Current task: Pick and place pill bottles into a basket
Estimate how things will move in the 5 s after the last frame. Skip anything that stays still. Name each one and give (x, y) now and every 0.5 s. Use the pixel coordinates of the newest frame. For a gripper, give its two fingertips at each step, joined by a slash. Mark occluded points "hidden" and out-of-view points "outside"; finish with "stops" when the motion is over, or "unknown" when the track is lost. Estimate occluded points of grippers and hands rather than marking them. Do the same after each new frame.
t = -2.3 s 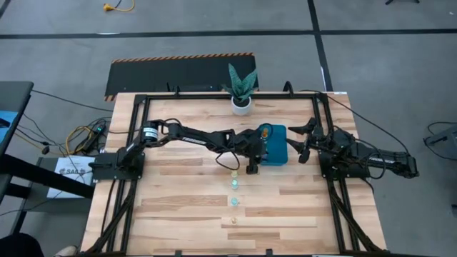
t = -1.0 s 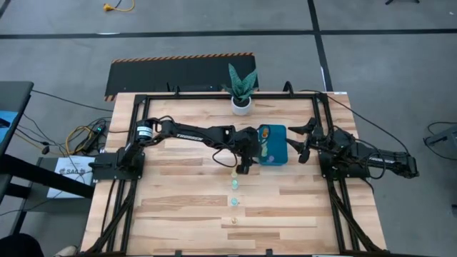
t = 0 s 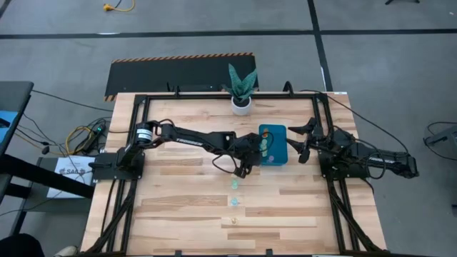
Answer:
robot's left gripper: (261, 157)/(258, 163) (262, 156)/(261, 159) (236, 145)/(236, 145) (196, 145)/(196, 145) (187, 152)/(187, 152) (185, 152)/(185, 152) (179, 151)/(179, 151) stops
robot's right gripper: (285, 138)/(288, 128) (285, 138)/(288, 128) (285, 138)/(288, 128) (285, 138)/(288, 128) (285, 138)/(288, 128) (285, 138)/(288, 128) (285, 138)/(288, 128) (285, 138)/(288, 128) (285, 138)/(288, 128) (289, 136)/(292, 128) (295, 131)/(295, 131)

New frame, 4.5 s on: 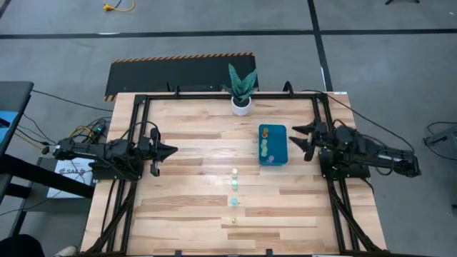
blue basket: (273, 145) (273, 145) (273, 145) (272, 145) (269, 145) (257, 145) (244, 144) (234, 144) stops
purple pill bottle: (271, 159) (271, 159) (271, 159) (270, 159) (266, 159) (256, 159) (245, 158) (237, 158) stops
robot's right gripper: (289, 136)/(292, 128) (295, 131)/(295, 131) (294, 138)/(294, 138) (289, 143)/(289, 143) (281, 146)/(281, 146) (270, 144)/(270, 144) (255, 142)/(255, 142) (249, 139)/(249, 139) (263, 132)/(264, 131) (257, 184)/(257, 174) (247, 180)/(249, 170)

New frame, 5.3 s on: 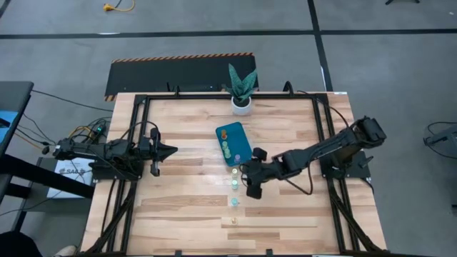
yellow pill bottle: (235, 173) (235, 173) (235, 173) (235, 173) (235, 173) (235, 173) (235, 173) (234, 172) hidden hidden (233, 133)
robot's right gripper: (242, 178)/(243, 169) (237, 174)/(238, 167) (236, 172)/(237, 166) (235, 175)/(235, 169) (234, 171)/(235, 165) (234, 172)/(235, 166) (233, 175)/(234, 169) (232, 173)/(232, 169) (225, 152)/(225, 148) (230, 130)/(232, 126) (232, 132)/(234, 128)

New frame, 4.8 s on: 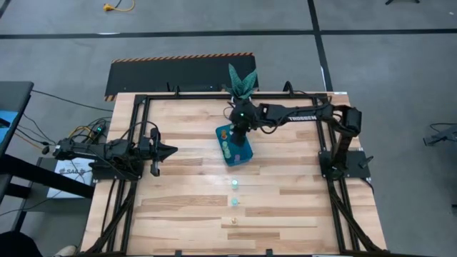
green pill bottle: (234, 185) (234, 185) (234, 185) (234, 185) (234, 185) (234, 185) (234, 185) hidden hidden (228, 171) hidden
robot's right gripper: (231, 130)/(232, 126) (233, 134)/(235, 130) (233, 133)/(235, 128) (232, 133)/(236, 127) (232, 146)/(233, 138) (238, 180)/(239, 171) (237, 187)/(239, 178) (233, 186)/(234, 178) (232, 182)/(232, 178) (232, 150)/(233, 146) (234, 143)/(235, 139)

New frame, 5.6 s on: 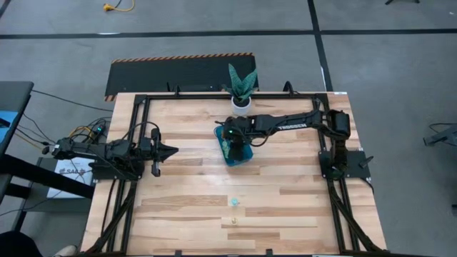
robot's right gripper: (230, 145)/(232, 140) (230, 148)/(232, 140) (235, 193)/(237, 184) (234, 205)/(237, 197) (234, 206)/(237, 195) (232, 203)/(234, 193) (233, 202)/(235, 196) (234, 195)/(235, 192) (239, 184)/(239, 184) (243, 190)/(242, 181) (240, 191)/(238, 181)

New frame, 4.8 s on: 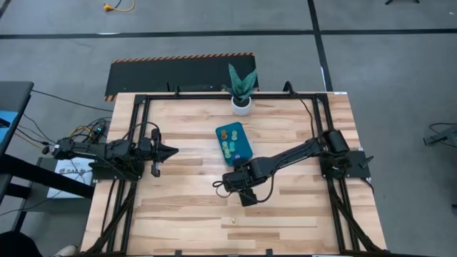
teal pill bottle: hidden hidden hidden hidden (222, 166) (226, 163) (219, 160) (216, 163) (216, 162) (215, 156) (213, 151)
robot's left gripper: (178, 151)/(178, 151) (179, 151)/(179, 151) (179, 152)/(179, 152) (180, 152)/(180, 152) (180, 152)/(180, 152) (177, 156)/(177, 156) (189, 158)/(189, 158) (216, 155)/(216, 161) (213, 148)/(213, 155) (210, 144)/(210, 151) (210, 144)/(210, 151)
robot's right gripper: (241, 190)/(238, 179) (241, 193)/(239, 183) (245, 188)/(243, 181) (233, 185)/(233, 181) (220, 172)/(220, 167) (226, 165)/(226, 160) (216, 163)/(217, 158) (214, 165)/(214, 160) (213, 164)/(213, 159) (213, 161)/(214, 156) (213, 153)/(213, 149)

